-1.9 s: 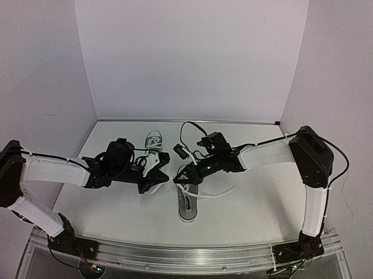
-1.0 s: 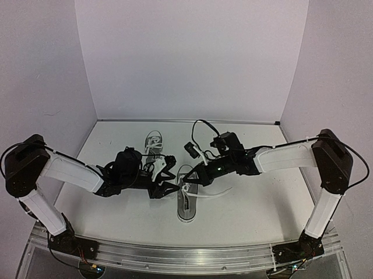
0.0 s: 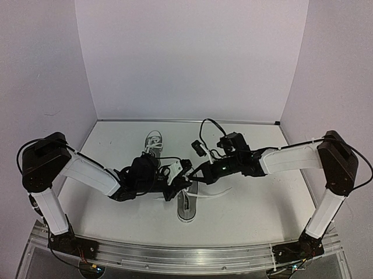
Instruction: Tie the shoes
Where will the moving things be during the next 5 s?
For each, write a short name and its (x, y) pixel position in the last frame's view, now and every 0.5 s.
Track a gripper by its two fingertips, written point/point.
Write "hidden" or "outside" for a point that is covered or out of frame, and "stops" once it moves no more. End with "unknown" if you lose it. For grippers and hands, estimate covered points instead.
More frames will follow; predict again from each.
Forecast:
white shoelace: (189, 191) (189, 191) (189, 191) (189, 191) (188, 192) (187, 190) (181, 183) (180, 187) stops
right gripper: (188, 179)/(188, 177) (205, 181)/(204, 179) (216, 190)/(215, 188) (220, 194)/(218, 191) (214, 189)/(212, 186) (204, 183)/(203, 180) (169, 156)/(168, 154) (174, 158)/(173, 156) (191, 183)/(191, 181) (190, 187)/(188, 184) (188, 187)/(187, 185)

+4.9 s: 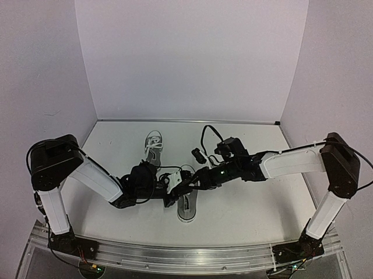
left gripper: (193, 190)/(192, 188) (191, 190)/(188, 183) (167, 178)/(162, 167) (166, 188)/(162, 181) (170, 193)/(167, 187) (172, 192)/(168, 185) (173, 192)/(171, 188) (171, 189)/(170, 188) (166, 182)/(165, 181) (163, 185)/(163, 183) (171, 205)/(171, 203)
right gripper: (188, 188)/(186, 185) (187, 186)/(187, 184) (188, 185)/(188, 183) (188, 185)/(188, 183) (188, 185)/(188, 183) (188, 185)/(188, 183) (188, 185)/(188, 183) (188, 185)/(188, 183) (188, 183)/(187, 182) (187, 180)/(187, 178) (188, 179)/(188, 177)

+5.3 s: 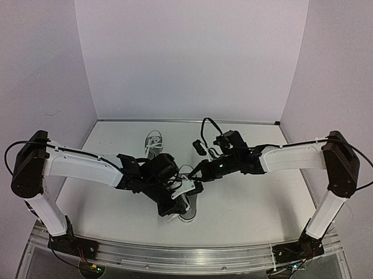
gray canvas sneaker: (187, 194) (194, 193) (195, 193) (195, 193) (195, 193) (194, 194) (194, 195) stops
white shoelace: (184, 194) (190, 193) (191, 191) (192, 191) (192, 192) (191, 193) (191, 194) stops
left gripper: (186, 212)/(186, 210) (205, 209)/(205, 208) (214, 202)/(214, 200) (221, 197)/(218, 193) (218, 200)/(216, 194) (211, 201)/(208, 195) (202, 201)/(199, 196) (193, 202)/(190, 196) (180, 196)/(178, 192) (171, 188)/(170, 186) (170, 183)/(169, 181)
right gripper: (188, 178)/(188, 177) (189, 176)/(189, 174) (189, 173)/(189, 171) (190, 170)/(190, 169) (191, 171)/(191, 169) (190, 171)/(190, 170) (189, 172)/(189, 170) (188, 172)/(188, 171) (181, 177)/(180, 175) (184, 184)/(183, 182) (202, 193)/(201, 191)

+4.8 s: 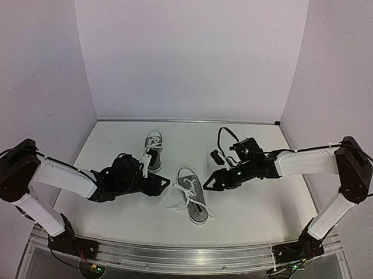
left gripper: (170, 183)/(170, 181) (169, 182)/(169, 181) (173, 181)/(172, 178) (173, 184)/(168, 177) (166, 187)/(162, 181) (169, 195)/(166, 191) (173, 196)/(170, 192) (174, 197)/(171, 192) (176, 200)/(173, 195) (180, 201)/(178, 194) (185, 199)/(183, 191)
right gripper: (203, 189)/(203, 187) (199, 201)/(199, 199) (199, 201)/(198, 199) (198, 202)/(197, 200) (199, 196)/(198, 194) (193, 189)/(192, 187) stops

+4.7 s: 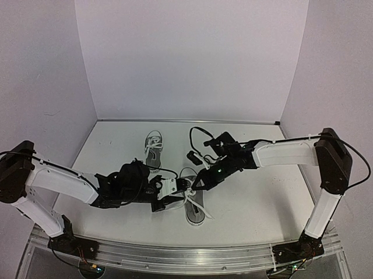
left gripper: (185, 198)/(182, 191) (185, 200)/(184, 192) (186, 201)/(186, 193) (185, 199)/(185, 193) (186, 196)/(185, 191) (188, 193)/(187, 191) (190, 192)/(188, 190) (191, 190)/(190, 188) (192, 191)/(190, 189) (192, 192)/(191, 190) (191, 195)/(191, 192)

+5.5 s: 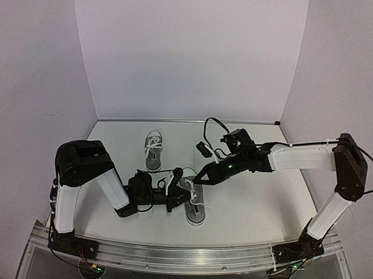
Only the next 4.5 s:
left gripper: (191, 197)/(191, 194) (191, 197)/(191, 194) (191, 197)/(191, 194) (192, 197)/(191, 194) (192, 195)/(191, 191) (192, 192)/(190, 185) (189, 188)/(183, 179) (188, 186)/(180, 179) (191, 188)/(186, 184) (191, 189)/(188, 185)
right gripper: (194, 183)/(193, 181) (196, 192)/(196, 190) stops

